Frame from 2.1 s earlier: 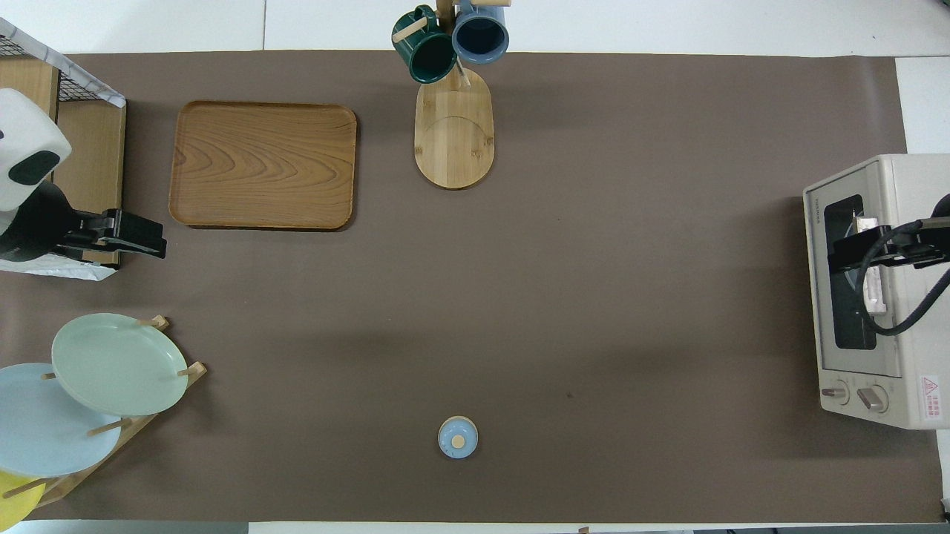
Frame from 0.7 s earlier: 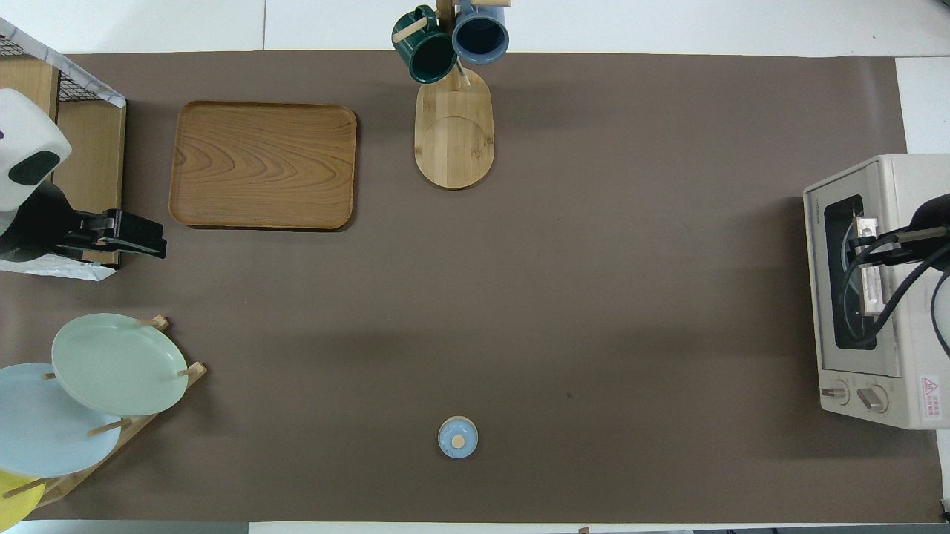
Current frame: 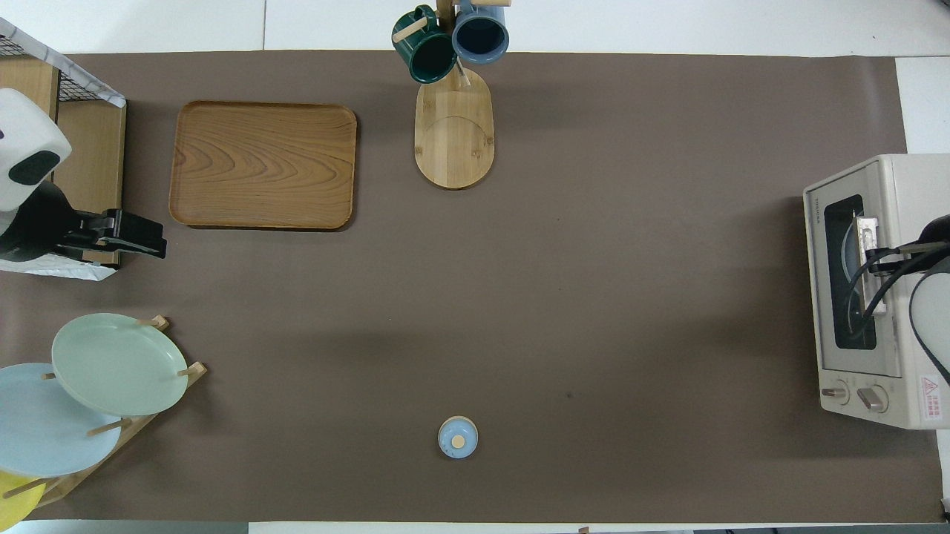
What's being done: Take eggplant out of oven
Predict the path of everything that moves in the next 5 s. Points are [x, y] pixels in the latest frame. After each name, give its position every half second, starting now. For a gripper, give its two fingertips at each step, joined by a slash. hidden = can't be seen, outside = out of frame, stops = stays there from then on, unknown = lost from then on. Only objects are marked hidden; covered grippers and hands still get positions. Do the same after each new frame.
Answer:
toaster oven door: [852, 270] [852, 270] [817, 272] [782, 276] [772, 279] stops
light blue plate: hidden hidden [888, 258] hidden hidden hidden hidden hidden [831, 251] stops
robot's right gripper: [879, 267]/[878, 267] [869, 271]/[869, 271] [800, 262]/[799, 262] [729, 262]/[729, 262] [710, 265]/[709, 265] [697, 247]/[692, 247] [775, 247]/[742, 251] [777, 262]/[756, 265] [777, 263]/[770, 265] [781, 262]/[765, 266] [777, 265]/[775, 266]

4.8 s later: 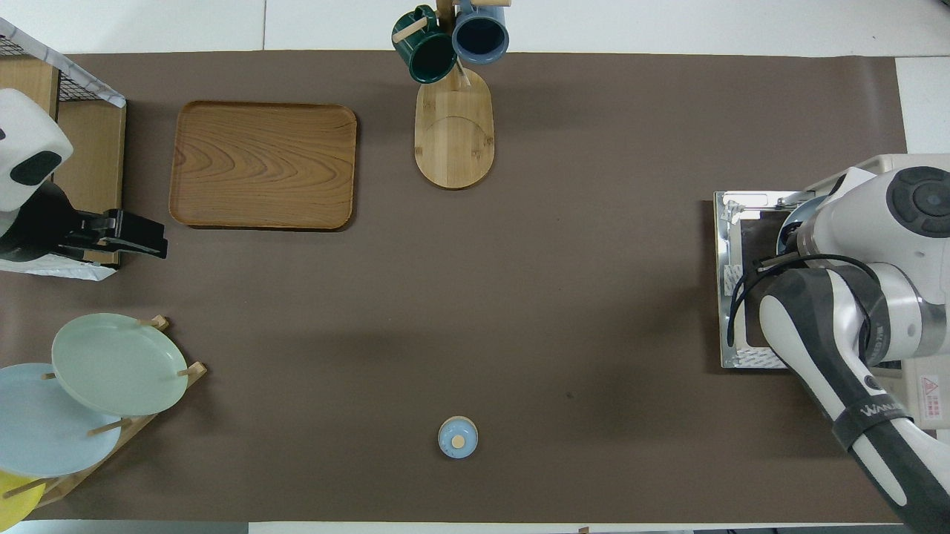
light blue plate: [833, 251] hidden [530, 263] [487, 271] [461, 277] stops
dark purple eggplant: hidden hidden [543, 245] [502, 254] hidden [468, 270] [471, 269] stops
robot's left gripper: [157, 247]/[79, 248] [157, 246]/[79, 248] [156, 245]/[77, 247] [147, 237]/[69, 240] [143, 228]/[64, 232] [171, 215]/[96, 239] [330, 212]/[276, 255] [445, 222]/[397, 254] [496, 251]/[449, 274] [492, 254]/[454, 283] [484, 262]/[456, 284]
robot's right gripper: [780, 265]/[773, 267] [724, 253]/[723, 254] [532, 274]/[531, 274] [416, 285]/[415, 285] [420, 276]/[408, 276] [575, 233]/[565, 234] [657, 272]/[656, 272] [689, 273]/[689, 273] [701, 280]/[700, 280] [710, 279]/[709, 279] [803, 258]/[803, 258]

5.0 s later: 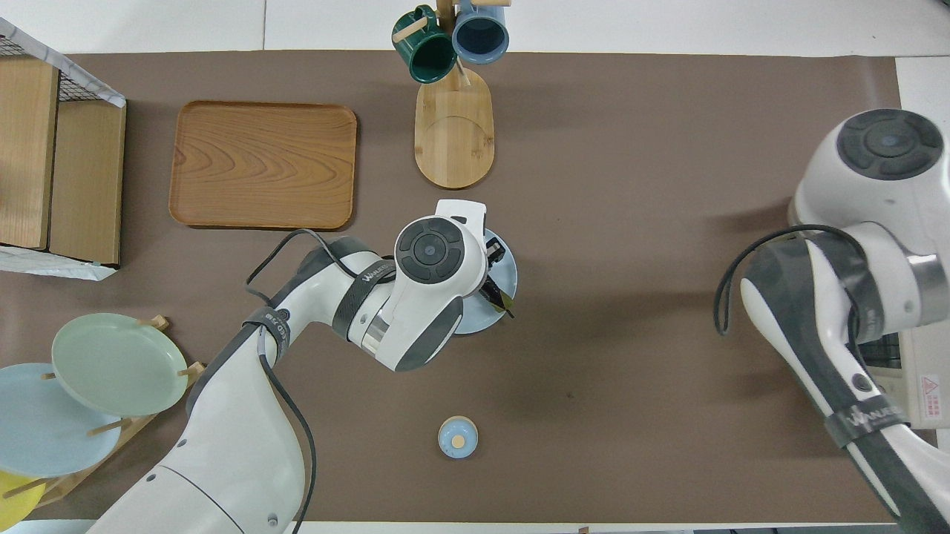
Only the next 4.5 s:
dark purple eggplant: [478, 268] [463, 246] [331, 195] [255, 162] [260, 159] stops
robot's left gripper: [485, 262]/[455, 285] [470, 240]/[453, 253] [320, 165]/[299, 172] [260, 156]/[240, 160] [269, 160]/[249, 162] [279, 158]/[235, 162] [258, 146]/[204, 152] [187, 154]/[115, 161] [162, 226]/[81, 235] [175, 250]/[97, 261]
robot's right gripper: [795, 259]/[795, 259] [863, 260]/[861, 260] [877, 251]/[855, 256] [899, 243]/[827, 258] [905, 244]/[828, 260] [912, 245]/[835, 260] stops

